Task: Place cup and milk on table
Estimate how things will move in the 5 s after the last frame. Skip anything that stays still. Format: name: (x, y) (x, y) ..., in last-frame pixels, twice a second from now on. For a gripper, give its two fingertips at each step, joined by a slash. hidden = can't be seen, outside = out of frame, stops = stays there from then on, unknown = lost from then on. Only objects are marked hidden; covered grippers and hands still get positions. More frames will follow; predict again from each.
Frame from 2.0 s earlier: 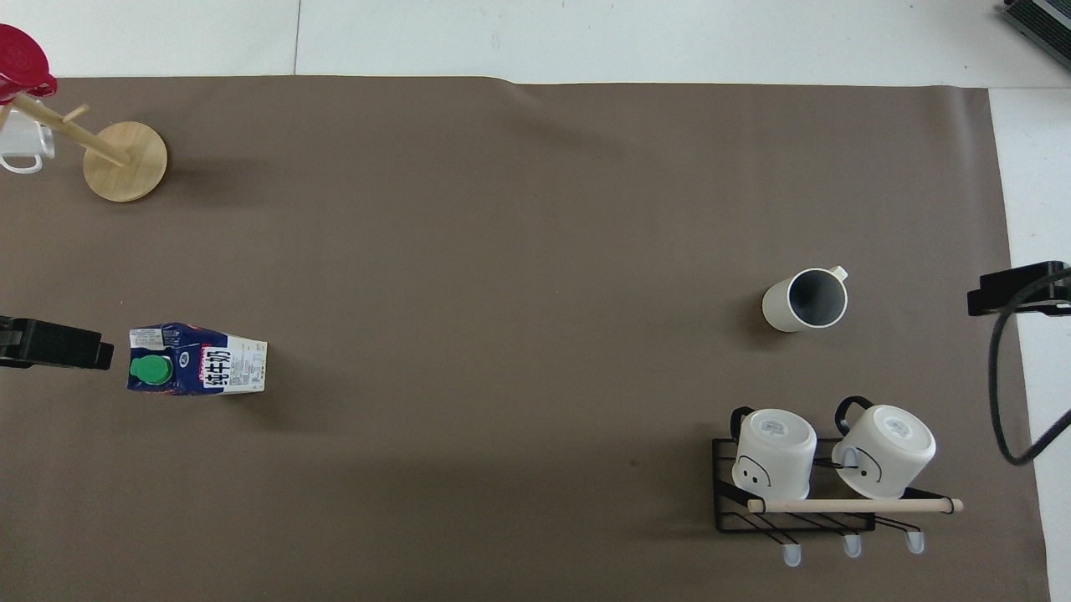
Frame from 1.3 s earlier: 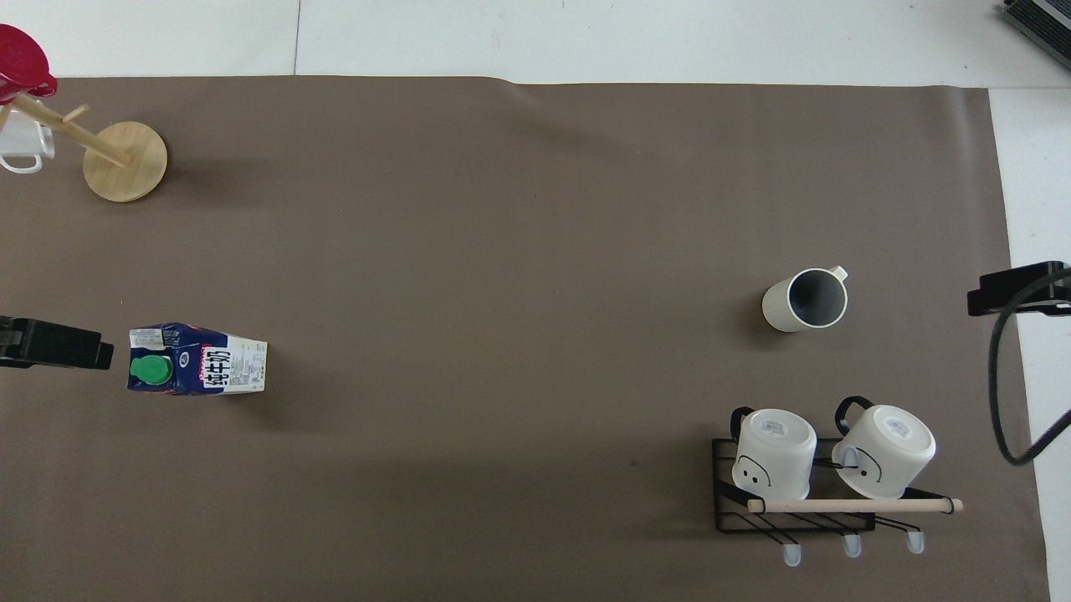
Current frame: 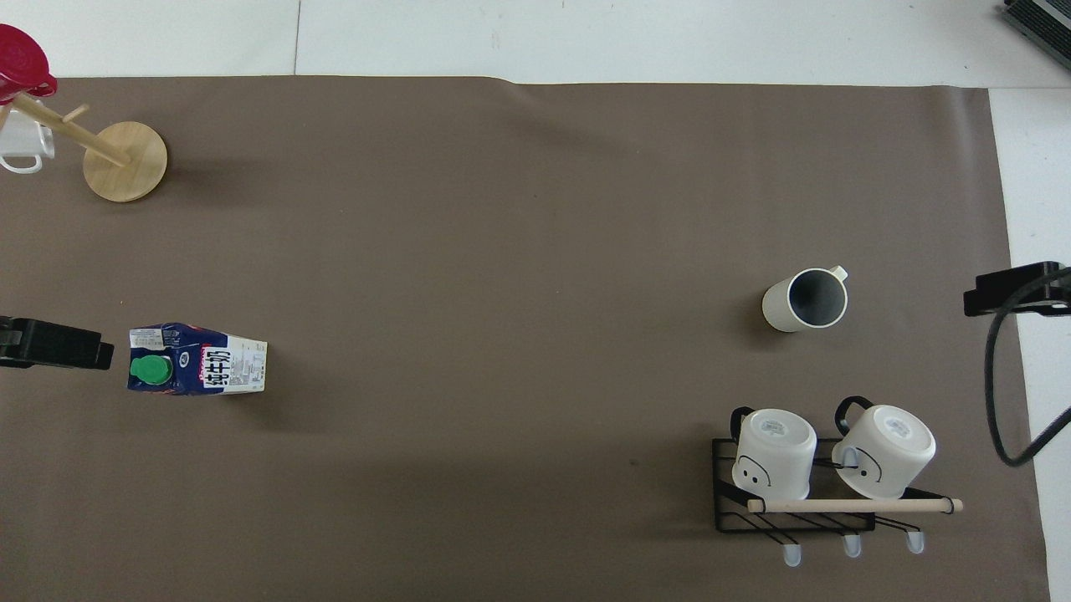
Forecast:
white cup with dark interior: (805, 299) (805, 299) (805, 299) (805, 299) (805, 299) (804, 297) (802, 285) (778, 277) (748, 283) hidden hidden
right gripper: (964, 296)/(966, 311) (942, 296)/(944, 311) (870, 277)/(871, 293) (786, 274)/(789, 292) (781, 286)/(785, 305) (785, 291)/(793, 305) (784, 278)/(791, 291) (759, 268)/(765, 281) (684, 284)/(690, 296) (586, 310)/(593, 322) (537, 316)/(544, 328)

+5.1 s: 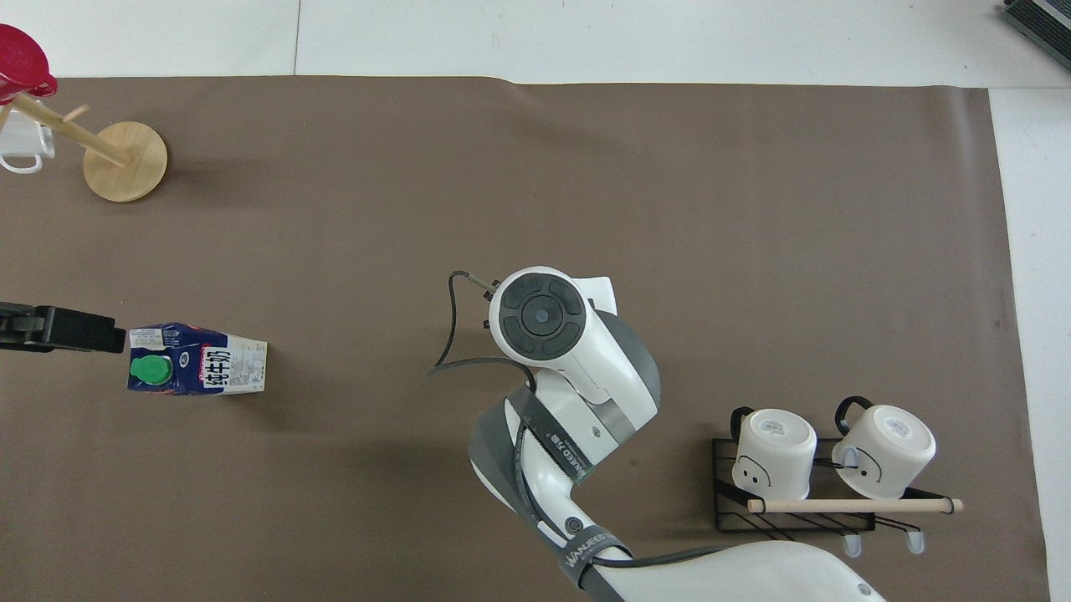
blue milk carton with green cap: (197, 361) (197, 361) (197, 361) (197, 361) (197, 361) (197, 361) (197, 361) (198, 360) (230, 346) (294, 322) (336, 310)
left gripper: (124, 334)/(122, 348) (161, 329)/(160, 343) (191, 333)/(191, 348) (204, 338)/(204, 355) (206, 340)/(206, 357) (212, 355)/(212, 372) (209, 360)/(208, 376) (201, 360)/(200, 376) (227, 344)/(226, 359) (295, 310)/(295, 327) (347, 294)/(347, 310)
right gripper: (530, 316)/(537, 328) (532, 313)/(539, 325) (532, 314)/(539, 326) (528, 307)/(543, 328) (551, 291)/(562, 311) (662, 270)/(665, 291) (746, 266)/(748, 284) (827, 268)/(829, 284) (910, 272)/(911, 287) (977, 282)/(979, 298) (980, 295)/(980, 312)

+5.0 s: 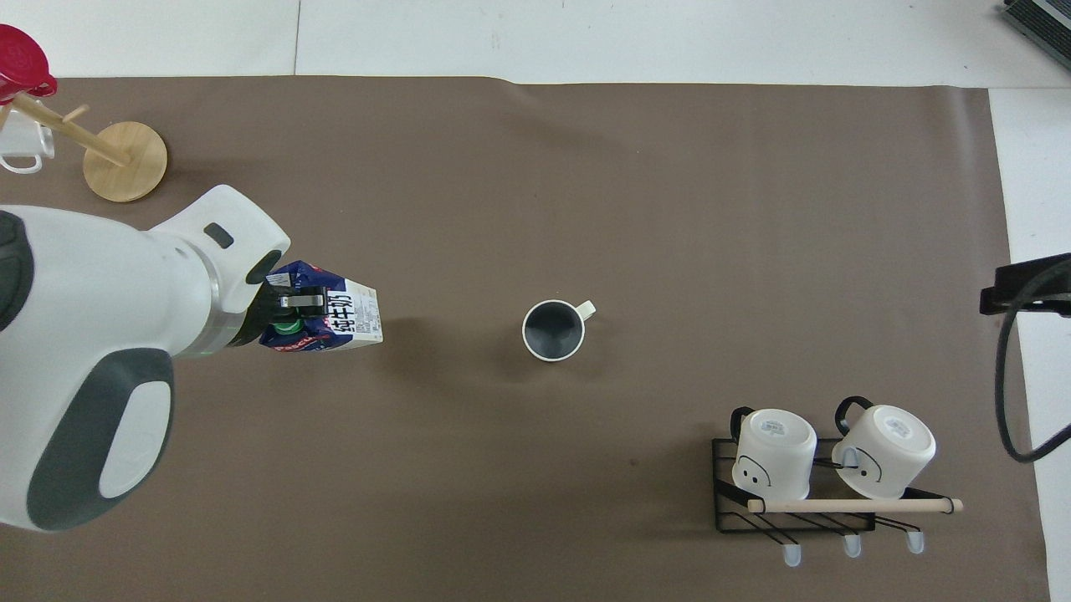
blue milk carton with green cap: (320, 309) (417, 312) (440, 310) stops
left gripper: (326, 294)/(326, 311) (453, 293)/(453, 307) (483, 293)/(483, 307) (492, 294)/(492, 309) (489, 294)/(489, 312) (486, 286)/(486, 306) (430, 254)/(431, 274) (271, 250)/(271, 271) (193, 258)/(192, 280) (164, 270)/(162, 289) (154, 275)/(152, 292)

